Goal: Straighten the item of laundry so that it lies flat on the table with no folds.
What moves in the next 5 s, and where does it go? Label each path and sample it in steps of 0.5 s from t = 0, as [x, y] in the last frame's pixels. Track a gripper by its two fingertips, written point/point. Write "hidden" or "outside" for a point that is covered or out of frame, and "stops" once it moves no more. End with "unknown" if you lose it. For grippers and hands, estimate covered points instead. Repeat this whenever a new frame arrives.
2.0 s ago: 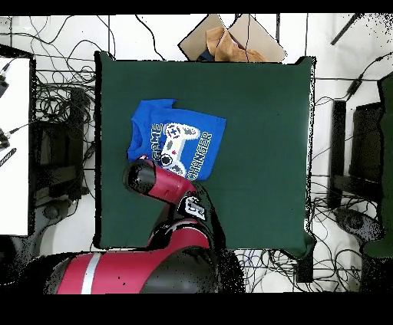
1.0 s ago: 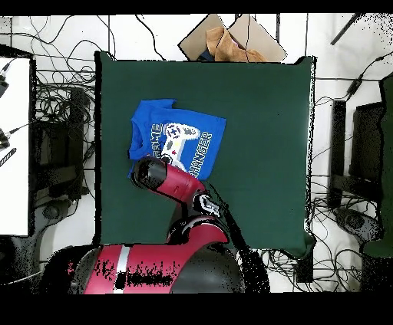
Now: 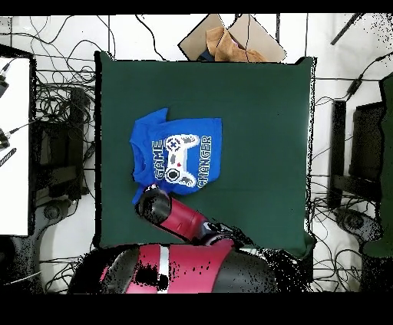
blue printed T-shirt: [174, 155] [172, 161] [170, 164] [165, 169] [152, 180] [148, 182] stops
gripper: [158, 196]/[158, 196] [153, 202]/[153, 202] [148, 203]/[148, 203] [139, 206]/[139, 206] [119, 215]/[119, 215] [112, 217]/[117, 224] [125, 231]/[130, 241] [139, 231]/[144, 241] [160, 212]/[164, 222] [168, 201]/[173, 210] [168, 201]/[174, 210]

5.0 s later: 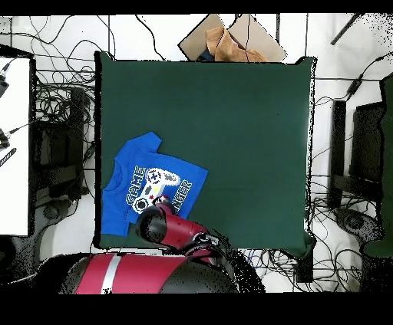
gripper: [168, 201]/[174, 210] [168, 201]/[175, 209] [175, 181]/[182, 188] [170, 177]/[177, 183] [165, 173]/[172, 179] [156, 166]/[163, 173] [153, 161]/[157, 169] [144, 162]/[147, 172] [138, 165]/[141, 176] [153, 176]/[155, 187] [174, 174]/[177, 185]

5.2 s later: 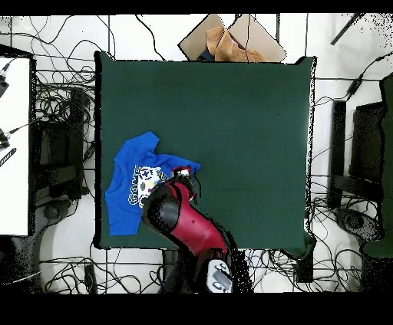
gripper: [190, 170]/[193, 181] [204, 170]/[209, 180] [203, 189]/[210, 197] [191, 191]/[200, 198] [180, 175]/[190, 180] [169, 162]/[179, 166] [171, 168]/[181, 172] [175, 175]/[185, 179] [181, 174]/[190, 178] [176, 175]/[185, 180] [166, 187]/[176, 191]

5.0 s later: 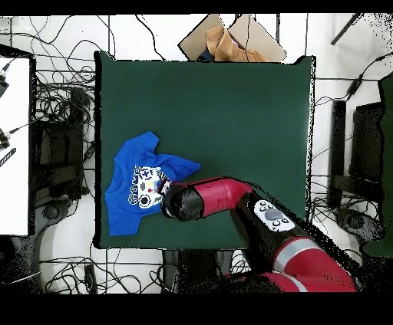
blue printed T-shirt: [143, 181] [143, 181] [143, 181] [146, 180] [160, 178] [184, 178] [203, 181] [216, 185] [221, 188] stops
gripper: [166, 187]/[176, 191] [158, 190]/[168, 193] [160, 189]/[170, 192] [164, 188]/[164, 188] [183, 183]/[183, 183] [215, 183]/[215, 183] [232, 189]/[232, 189] [251, 196]/[251, 196] [249, 204]/[249, 204] [244, 207]/[244, 207] [244, 208]/[245, 209]

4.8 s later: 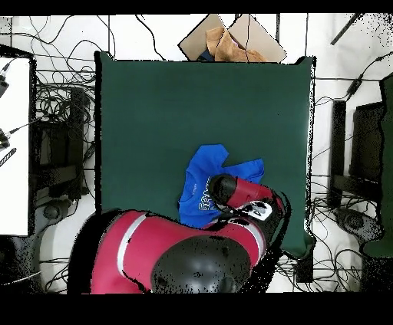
blue printed T-shirt: [220, 189] [220, 190] [219, 193] [219, 195] [219, 196] [217, 201] [216, 208] stops
gripper: [244, 207]/[244, 207] [244, 208]/[248, 217] [236, 218]/[240, 227] [231, 223]/[236, 232] [225, 223]/[232, 232] [221, 232]/[228, 241] [223, 240]/[230, 248] [242, 189]/[250, 196] [252, 187]/[259, 194] [255, 200]/[262, 208] [255, 191]/[262, 199]

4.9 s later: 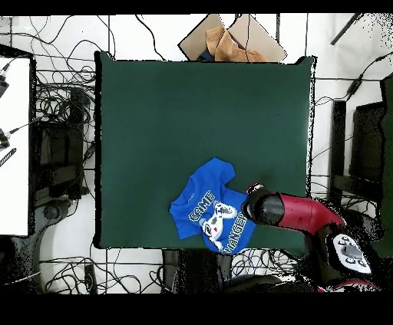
blue printed T-shirt: [217, 208] [217, 208] [217, 208] [217, 208] [217, 208] [218, 207] [220, 201] [225, 189] [232, 178] [236, 173] [238, 175]
gripper: [256, 191]/[263, 199] [245, 194]/[252, 202] [231, 205]/[238, 212] [230, 205]/[238, 211] [232, 204]/[241, 209] [234, 203]/[242, 208] [245, 191]/[253, 197] [253, 172]/[261, 179] [260, 158]/[268, 164] [263, 150]/[272, 155] [272, 161]/[280, 169]

